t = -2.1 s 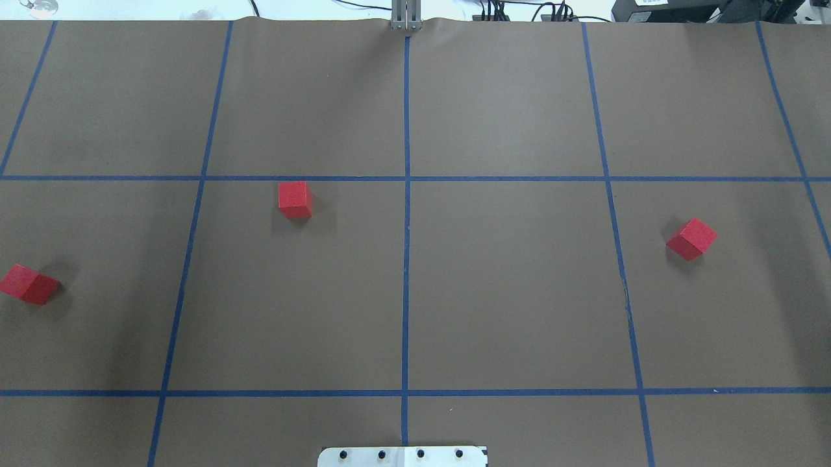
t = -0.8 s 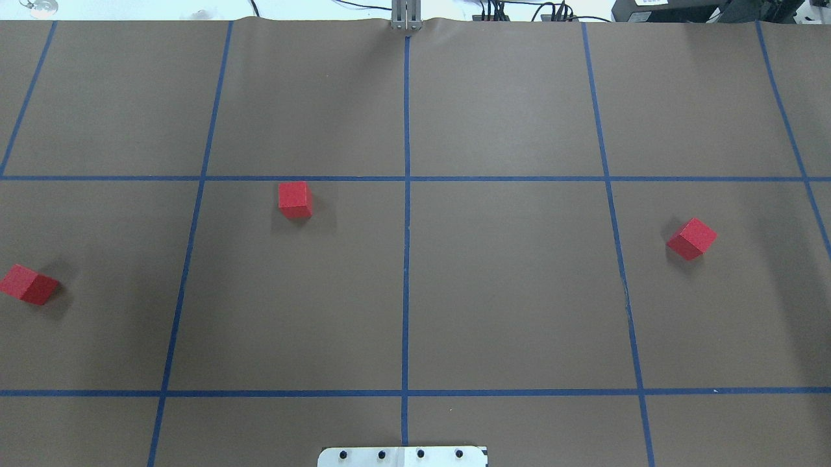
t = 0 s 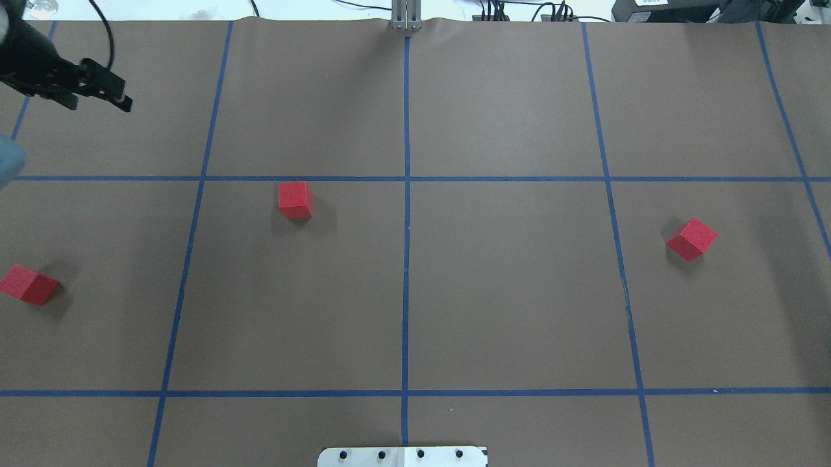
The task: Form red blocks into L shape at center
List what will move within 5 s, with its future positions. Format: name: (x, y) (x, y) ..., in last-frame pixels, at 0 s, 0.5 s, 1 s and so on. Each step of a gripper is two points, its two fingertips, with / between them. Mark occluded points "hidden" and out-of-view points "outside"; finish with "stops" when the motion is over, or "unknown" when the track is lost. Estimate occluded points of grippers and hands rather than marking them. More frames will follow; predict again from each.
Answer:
red block: (295, 200) (295, 200) (295, 200) (295, 200) (295, 200) (316, 184) (337, 167) (359, 151) (378, 176) (396, 201) (406, 221)
robot's left gripper: (86, 108)/(137, 111) (220, 168)/(270, 167) (255, 182)/(303, 182) (265, 187)/(312, 188) (267, 198)/(314, 199) (279, 204)/(311, 205) (289, 184)/(316, 184) (347, 154)/(374, 152) (382, 177)/(410, 176) (388, 205)/(416, 203) (391, 224)/(418, 223)

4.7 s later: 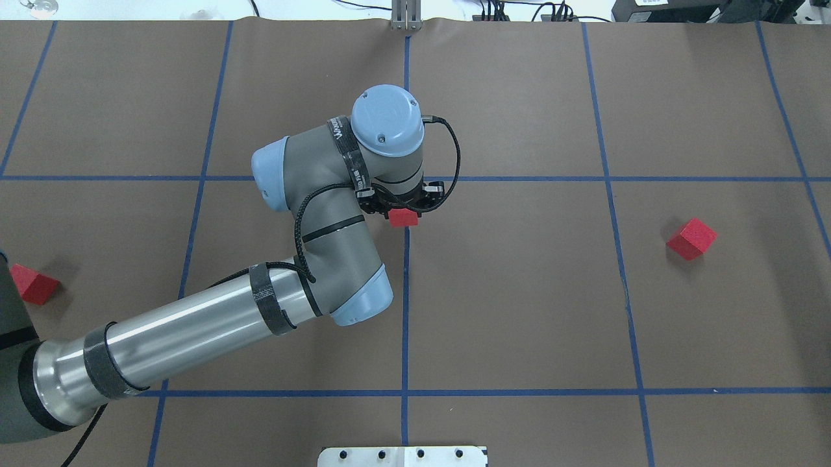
red block: (404, 211) (407, 227) (410, 240) stops
robot's left gripper: (389, 214)/(417, 213) (392, 229)/(420, 228) (397, 242)/(424, 242) (395, 246)/(422, 246) (391, 246)/(424, 245) (383, 223)/(433, 221) (297, 156)/(351, 156) (144, 113)/(201, 120) (106, 111)/(164, 120) (68, 108)/(127, 120) (62, 109)/(121, 122)
robot's right gripper: outside outside outside outside outside outside outside (825, 200)/outside (747, 235)/(778, 211) (706, 251)/(737, 223) (684, 242)/(713, 214)

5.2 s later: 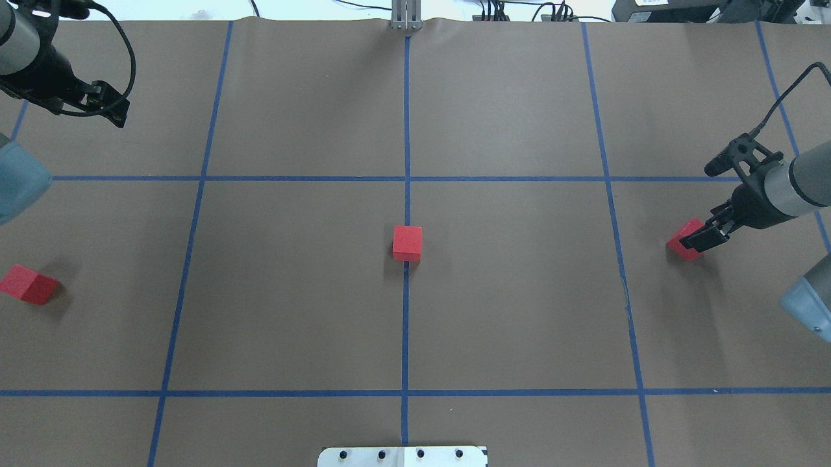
red block: (692, 239) (692, 239) (690, 237) (693, 224) (669, 217) (559, 230) (459, 259) (418, 282) (411, 280) stops
robot's left gripper: (62, 110)/(121, 122) (62, 110)/(121, 123) (63, 110)/(122, 123) (63, 109)/(122, 122) (57, 112)/(117, 125) (41, 122)/(100, 136) (30, 126)/(90, 140) stops
robot's right gripper: (685, 243)/(714, 215) (680, 245)/(709, 218) (674, 254)/(701, 227) (679, 245)/(695, 229) (675, 214)/(693, 201) (560, 202)/(586, 194) (435, 262)/(465, 260) (382, 284)/(412, 284) (386, 280)/(414, 280) (400, 276)/(428, 277) (399, 273)/(427, 274)

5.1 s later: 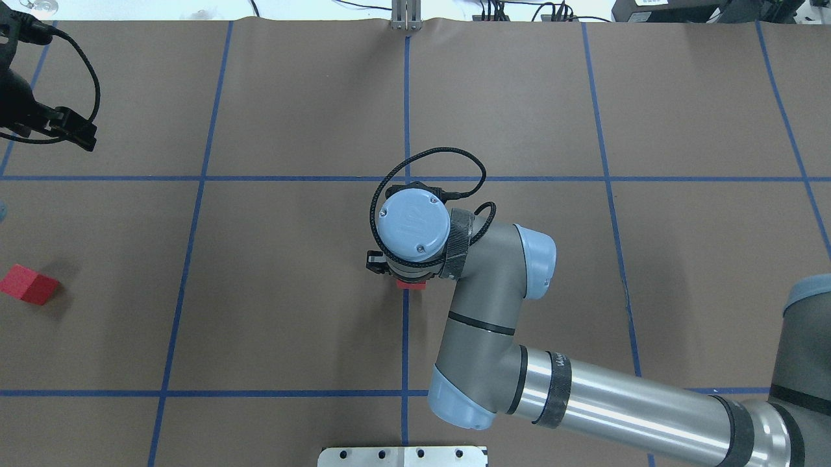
robot's left gripper: (31, 132)/(90, 145) (31, 132)/(90, 145) (31, 132)/(90, 146) (31, 132)/(90, 146) (31, 131)/(90, 145) (32, 131)/(91, 144) (31, 131)/(90, 144) (3, 153)/(64, 166) outside/(30, 202) outside/(18, 245) (1, 262)/(49, 274)
robot's right gripper: (399, 273)/(426, 274) (395, 271)/(422, 273) (395, 269)/(423, 271) (396, 268)/(423, 270) (397, 265)/(424, 266) (392, 263)/(430, 265) (387, 248)/(434, 251) (403, 219)/(455, 225) (474, 199)/(527, 199) (516, 189)/(567, 184) (536, 180)/(587, 173)

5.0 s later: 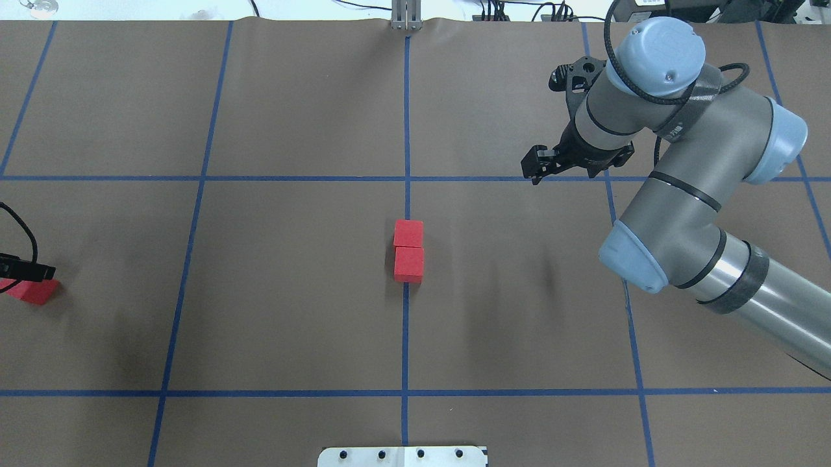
red block: (30, 285) (30, 285) (30, 285) (30, 285) (30, 285) (30, 285) (31, 285) (61, 271) (118, 242) (185, 202) (245, 184)
robot's left gripper: (1, 261)/(49, 273) outside/(32, 289) outside/(31, 292) outside/(33, 292) outside/(36, 293) outside/(40, 299) (3, 286)/(42, 300) (30, 285)/(55, 293) (108, 250)/(135, 247) (176, 211)/(199, 192) (246, 197)/(264, 173)
robot's right gripper: (535, 180)/(586, 174) (539, 181)/(590, 174) (540, 182)/(591, 175) (540, 182)/(591, 175) (541, 181)/(592, 174) (542, 182)/(594, 175) (543, 182)/(594, 175) (543, 182)/(594, 175) (543, 182)/(594, 175) (557, 174)/(609, 170) (618, 163)/(669, 153)

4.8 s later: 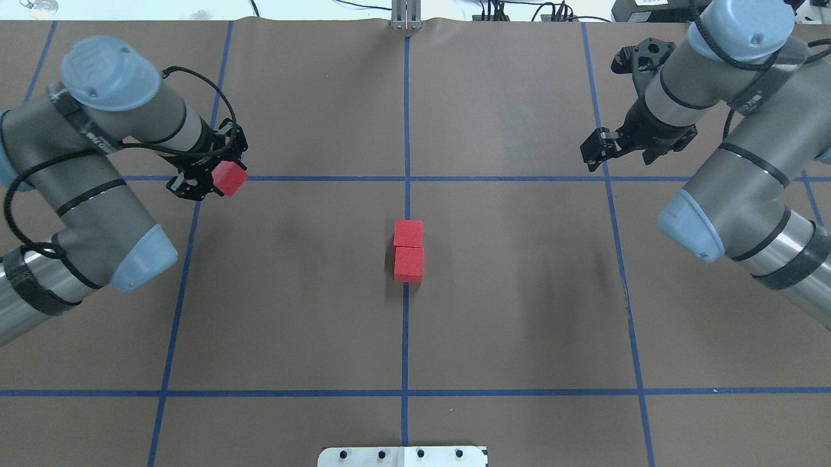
red block: (227, 178) (282, 196) (327, 196) (357, 218) (363, 226) (364, 227) (368, 228) (373, 228) (376, 229) stops
robot's left gripper: (223, 192)/(243, 170) (280, 210)/(292, 185) (331, 208)/(336, 182) (362, 235)/(365, 210) (368, 242)/(371, 216) (368, 242)/(371, 217) (373, 243)/(376, 218) (379, 242)/(382, 216) (382, 241)/(385, 215) stops
robot's right gripper: (594, 167)/(645, 160) (658, 162)/(708, 150) (679, 162)/(727, 150) stops

